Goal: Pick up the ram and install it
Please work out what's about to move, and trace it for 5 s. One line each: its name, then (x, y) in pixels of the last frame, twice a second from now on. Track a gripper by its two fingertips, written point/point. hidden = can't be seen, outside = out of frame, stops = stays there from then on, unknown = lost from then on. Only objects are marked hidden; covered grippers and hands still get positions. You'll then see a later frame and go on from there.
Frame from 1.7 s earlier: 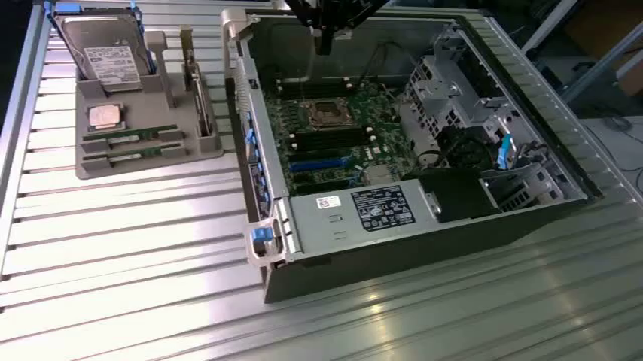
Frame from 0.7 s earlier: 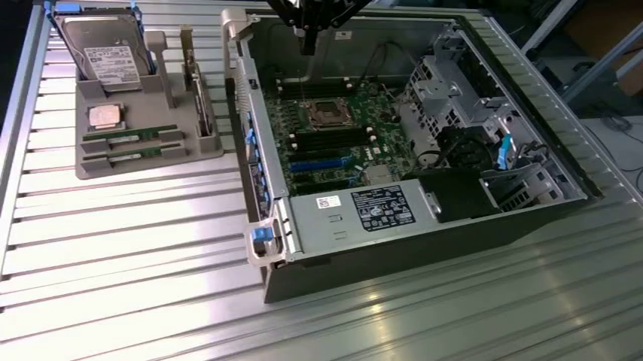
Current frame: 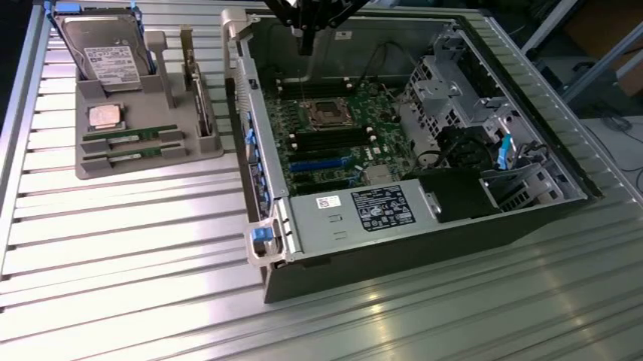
black robot gripper: (301, 54)/(308, 54) (300, 54)/(307, 54) (298, 54)/(305, 54) (295, 55)/(302, 55) (294, 55)/(301, 55) (293, 55)/(300, 55) (292, 55)/(299, 55) (291, 55)/(298, 55) (290, 55)/(297, 55) stops

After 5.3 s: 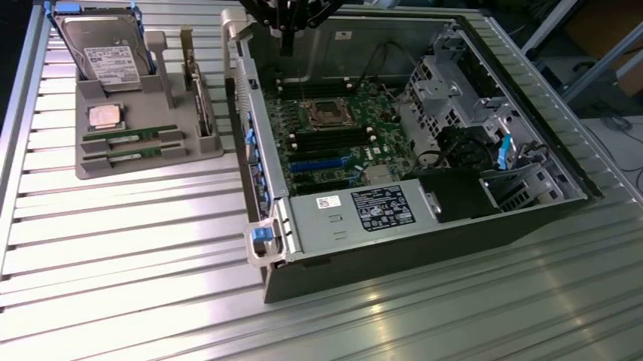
black robot gripper: (283, 55)/(290, 55) (280, 55)/(287, 55) (277, 55)/(284, 55) (275, 55)/(282, 55) (274, 55)/(281, 55) (273, 55)/(280, 55) (272, 55)/(279, 55) (271, 55)/(278, 55) stops

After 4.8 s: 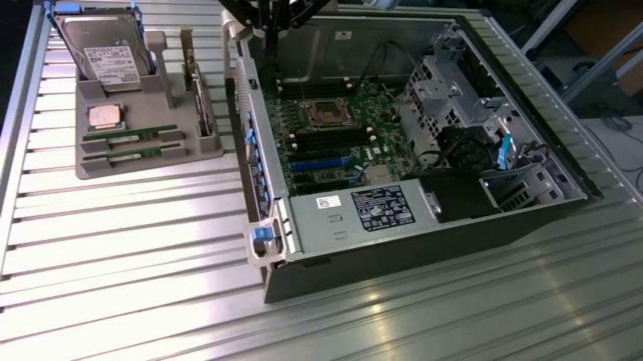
black robot gripper: (267, 55)/(274, 55) (266, 56)/(273, 56) (264, 56)/(271, 56) (263, 56)/(270, 56) (261, 56)/(268, 56) (258, 56)/(265, 56) (255, 56)/(262, 56) (252, 56)/(259, 56) (249, 56)/(256, 56) (246, 56)/(253, 56) (242, 56)/(249, 56)

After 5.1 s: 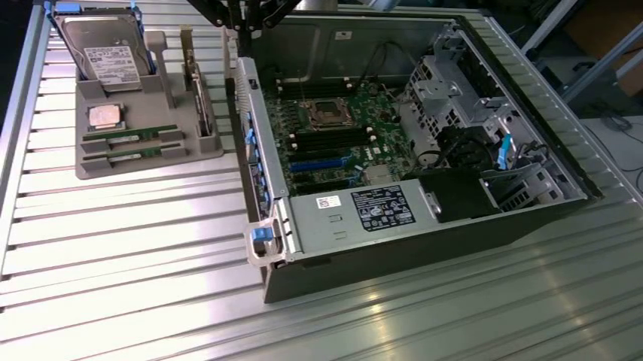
black robot gripper: (241, 56)/(248, 56) (238, 56)/(245, 56) (235, 57)/(242, 57) (231, 57)/(238, 57) (227, 57)/(234, 57) (224, 57)/(231, 57) (220, 57)/(227, 57) (216, 57)/(223, 57) (213, 57)/(220, 57) (210, 57)/(217, 57) (207, 57)/(214, 57)

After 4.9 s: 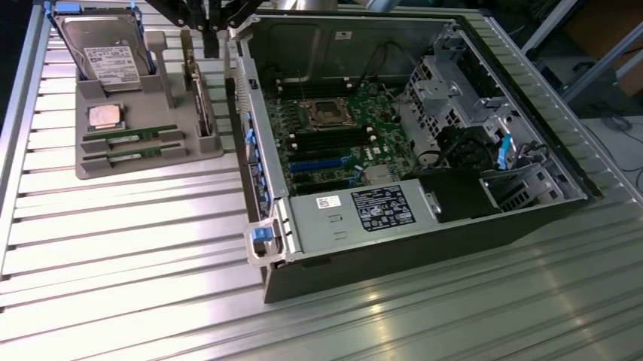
black robot gripper: (208, 57)/(215, 57) (204, 58)/(211, 58) (198, 58)/(206, 58) (191, 58)/(199, 58) (184, 58)/(192, 58) (178, 59)/(186, 58) (172, 59)/(180, 58) (166, 59)/(174, 58) (162, 59)/(170, 59) (156, 59)/(164, 59) (149, 59)/(157, 59)

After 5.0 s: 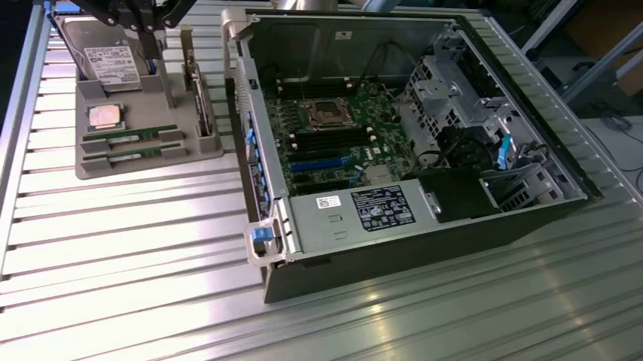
black robot gripper: (149, 59)/(157, 59) (142, 59)/(150, 59) (135, 60)/(143, 59) (128, 60)/(136, 59) stops

